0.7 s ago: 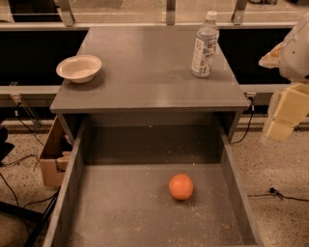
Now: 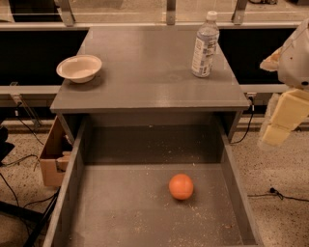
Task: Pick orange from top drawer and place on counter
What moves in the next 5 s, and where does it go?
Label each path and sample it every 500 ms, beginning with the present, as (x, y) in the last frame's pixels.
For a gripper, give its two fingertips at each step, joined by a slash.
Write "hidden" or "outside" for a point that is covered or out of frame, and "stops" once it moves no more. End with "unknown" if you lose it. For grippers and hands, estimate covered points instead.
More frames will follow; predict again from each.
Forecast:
orange: (181, 187) (181, 187) (181, 187) (181, 187) (181, 187) (181, 187) (181, 186) (181, 184) (183, 178) (186, 162) (187, 124)
gripper: (265, 146)/(262, 66) (247, 171)/(253, 93) (226, 190)/(237, 119) (201, 205)/(214, 141) (183, 210)/(196, 151) (174, 213)/(184, 155) (171, 206)/(178, 163) (171, 198)/(174, 169) (172, 193)/(174, 164) (176, 178)/(177, 148) (175, 143)/(175, 110)

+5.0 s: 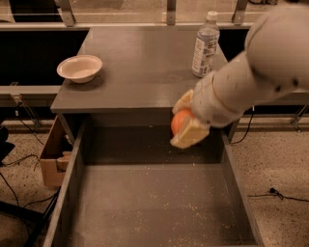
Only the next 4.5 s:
orange: (187, 124) (163, 78) (143, 41) (130, 23) (134, 41) (138, 53) (139, 58) (138, 59) (139, 61) (140, 62)
gripper: (175, 143)/(175, 110) (150, 94)/(150, 63) (131, 56)/(132, 27) (119, 36)/(122, 10) (124, 51)/(127, 29) (128, 62)/(131, 42) (129, 67)/(132, 47) (129, 69)/(132, 49) (128, 75)/(132, 46) (128, 75)/(133, 37)

